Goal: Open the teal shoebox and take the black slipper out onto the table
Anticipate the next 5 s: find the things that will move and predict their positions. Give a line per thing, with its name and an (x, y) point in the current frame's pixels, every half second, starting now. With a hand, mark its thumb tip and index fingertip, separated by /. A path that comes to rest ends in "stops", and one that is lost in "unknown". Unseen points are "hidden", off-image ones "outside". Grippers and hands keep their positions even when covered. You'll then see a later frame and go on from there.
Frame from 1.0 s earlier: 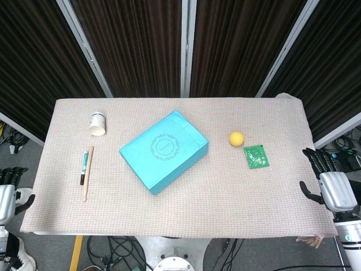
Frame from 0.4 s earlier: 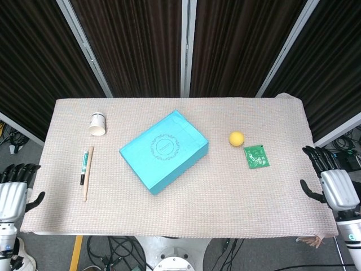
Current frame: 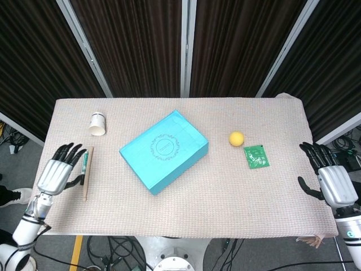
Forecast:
teal shoebox: (164, 152) (165, 152) (168, 152) (168, 152) (170, 150) (171, 150) (170, 148) (164, 141) (152, 126) (153, 131) (153, 132)
left hand: (82, 176)/(86, 150) (115, 175)/(126, 149) (133, 175)/(144, 149) (137, 175)/(149, 150) (140, 173)/(150, 151) (140, 171)/(146, 150) (136, 166)/(138, 146) (125, 154)/(127, 139) (110, 130)/(113, 134) (103, 134)/(101, 117) (122, 143)/(123, 119)

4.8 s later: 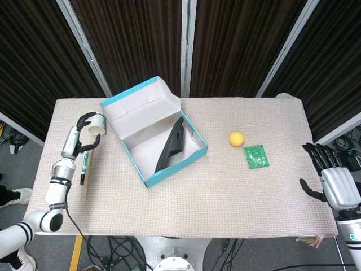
black slipper: (171, 145) (171, 145) (171, 145) (171, 145) (170, 145) (165, 145) (164, 145) (163, 147) (160, 143) (167, 135) (184, 176)
left hand: (99, 135)/(95, 113) (148, 152)/(155, 125) (175, 156)/(178, 126) (173, 157)/(176, 126) (170, 159)/(175, 127) (164, 160)/(172, 130) (163, 158)/(171, 131) (162, 157)/(171, 132) (158, 150)/(167, 128) (161, 142)/(170, 118) (179, 176)/(193, 157)
right hand: (301, 180)/(303, 146) (302, 180)/(303, 146) (304, 180)/(306, 146) (306, 180)/(309, 147) (308, 181)/(311, 147) stops

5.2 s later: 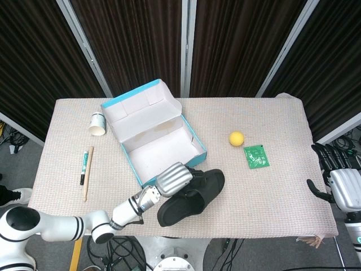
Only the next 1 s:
left hand: (188, 194)/(204, 177) (184, 190)/(209, 167) (164, 171)/(175, 134)

